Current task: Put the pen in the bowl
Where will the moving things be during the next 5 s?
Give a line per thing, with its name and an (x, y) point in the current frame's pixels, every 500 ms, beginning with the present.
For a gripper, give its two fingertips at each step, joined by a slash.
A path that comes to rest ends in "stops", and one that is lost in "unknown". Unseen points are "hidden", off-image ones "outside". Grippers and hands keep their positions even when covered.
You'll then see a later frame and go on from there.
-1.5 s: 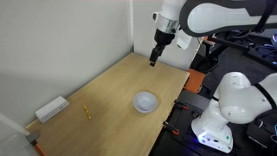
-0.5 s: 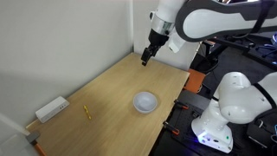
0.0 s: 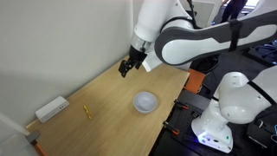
gripper: (136, 68)/(123, 75) (120, 76)/(105, 80) (110, 81)/(94, 85) (107, 83)/(91, 88) (106, 88)/(90, 93) (103, 92)/(87, 97) (98, 100)/(82, 105) (96, 103)/(81, 108) (95, 103)/(81, 108) (94, 103)/(80, 108) (93, 106)/(79, 111)

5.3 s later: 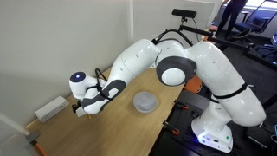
gripper: (93, 106)/(80, 112) (93, 108)/(80, 114) (92, 109)/(79, 115) (89, 111)/(81, 115) (86, 112)/(84, 113) (84, 110)/(82, 111) (82, 99)/(81, 100) (94, 90)/(92, 90) (108, 90)/(107, 91) (122, 93)/(120, 93) (135, 92)/(133, 92)

